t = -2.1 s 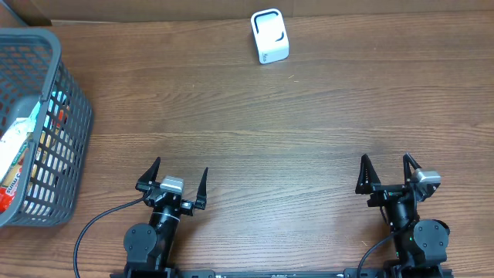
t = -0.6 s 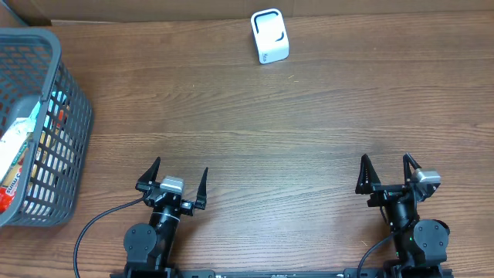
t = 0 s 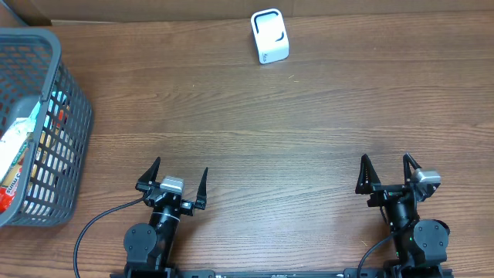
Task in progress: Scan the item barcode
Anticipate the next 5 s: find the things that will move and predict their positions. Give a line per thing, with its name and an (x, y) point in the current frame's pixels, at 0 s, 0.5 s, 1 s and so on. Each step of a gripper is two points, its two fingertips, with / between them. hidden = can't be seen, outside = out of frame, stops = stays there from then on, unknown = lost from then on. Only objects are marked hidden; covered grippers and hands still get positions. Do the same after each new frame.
robot's left gripper: (160, 160)/(202, 169) (160, 160)/(202, 169) (160, 160)/(202, 169) (159, 159)/(201, 168) (154, 155)/(197, 163) (143, 100)/(190, 106) (146, 38)/(192, 41) (9, 86)/(36, 45) outside/(6, 82) (4, 131)/(31, 102) (24, 131)/(50, 106)

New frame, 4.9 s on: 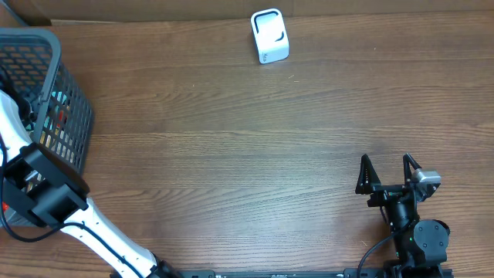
teal wipes packet: (43, 113) (43, 113) (43, 113) (10, 79) (58, 38) (230, 100) (264, 135) (277, 149) stops
robot's left gripper: (22, 132)/(47, 106) (33, 129)/(53, 108) (39, 117)/(39, 116) outside (53, 53)/(54, 52) (215, 101)/(217, 101) (257, 132)/(262, 133) (250, 117)/(278, 121) (56, 53)/(89, 26) outside (7, 156)/(36, 133)

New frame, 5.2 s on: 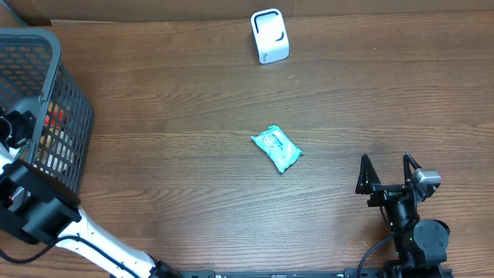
orange spaghetti packet: (29, 160) (29, 160) (25, 158) (19, 151) (22, 135) (25, 119) (28, 137) (29, 153) stops
translucent beige pouch: (48, 161) (48, 161) (48, 157) (48, 152) (49, 147) (49, 142) stops
robot's left gripper: (10, 156)/(40, 135) (21, 163)/(50, 145) (21, 161)/(49, 145) (33, 147)/(34, 146) (28, 137)/(28, 137) (2, 106)/(2, 106) outside outside/(22, 117) (6, 154)/(44, 136) (9, 151)/(48, 139) (14, 153)/(49, 142)

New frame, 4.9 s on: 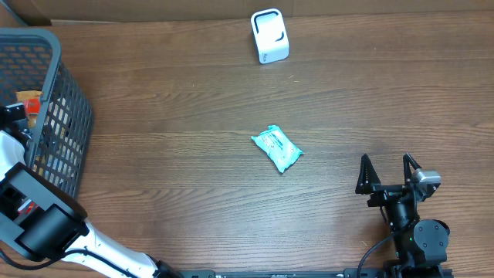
orange spaghetti packet: (29, 153) (32, 151) (35, 149) (3, 131) (39, 74) (180, 104) (239, 136) (251, 148) stops
robot's left gripper: (12, 153)/(49, 142) (31, 144)/(33, 144) (30, 148)/(32, 147) outside (11, 32)/(14, 31) (200, 97)/(202, 97) (242, 136)/(244, 135) (228, 147)/(263, 139) (183, 65)/(226, 53) outside outside/(16, 101)

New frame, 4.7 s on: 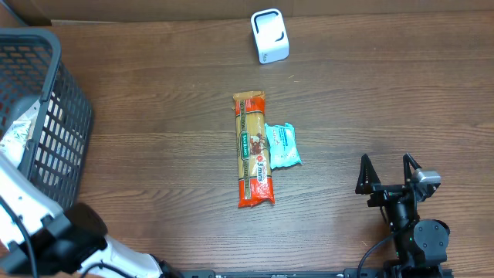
translucent beige pouch: (49, 140) (49, 140) (49, 140) (49, 140) (48, 136) (45, 132) (34, 117) (20, 87) (81, 53) (194, 68) (234, 112)
robot's left gripper: outside outside/(29, 108) (29, 149)/(57, 127) (36, 136)/(63, 115) (45, 144)/(72, 125) (54, 134)/(54, 134) (48, 130)/(48, 130) (5, 81)/(5, 81) (49, 23)/(49, 23) (213, 62)/(213, 62) (236, 120)/(236, 120)

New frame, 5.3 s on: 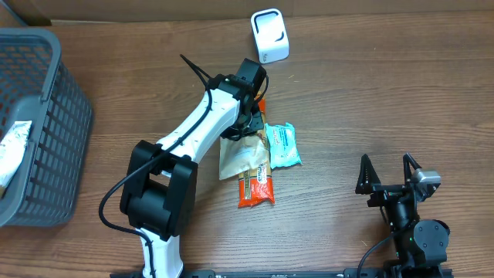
translucent beige pouch: (241, 137) (228, 141) stops
white tube with gold cap: (11, 155) (11, 155) (11, 155) (11, 155) (11, 155) (11, 155) hidden hidden (12, 152) (10, 121) (2, 83)
robot's left gripper: (242, 134)/(249, 133) (229, 124)/(266, 118) (104, 69)/(148, 43) outside/(12, 86) outside outside/(10, 118) outside/(28, 143) outside/(25, 153) (19, 153)/(20, 153) (34, 126)/(34, 125) outside

